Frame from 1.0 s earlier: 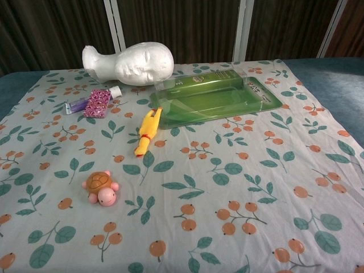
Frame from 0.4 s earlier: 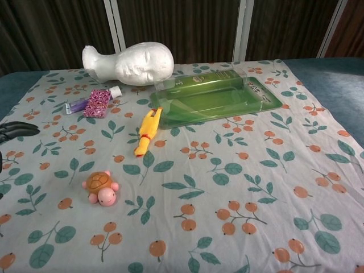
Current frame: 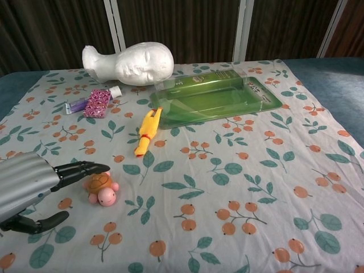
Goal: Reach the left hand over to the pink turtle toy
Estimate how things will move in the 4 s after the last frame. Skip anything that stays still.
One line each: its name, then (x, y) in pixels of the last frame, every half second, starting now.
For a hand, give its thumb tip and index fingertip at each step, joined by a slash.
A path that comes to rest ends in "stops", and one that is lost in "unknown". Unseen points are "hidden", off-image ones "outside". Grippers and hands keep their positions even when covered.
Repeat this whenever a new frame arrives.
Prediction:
pink turtle toy: (101, 188) (101, 188) (100, 187) (110, 188) (111, 188) (107, 184) (106, 195) stops
left robot hand: (68, 214)/(109, 168) (84, 202)/(114, 174) (92, 191)/(108, 176) (101, 191)/(127, 166) (99, 192)/(119, 176) (102, 182)/(113, 174) (91, 197)/(125, 155) (61, 196)/(96, 144) outside

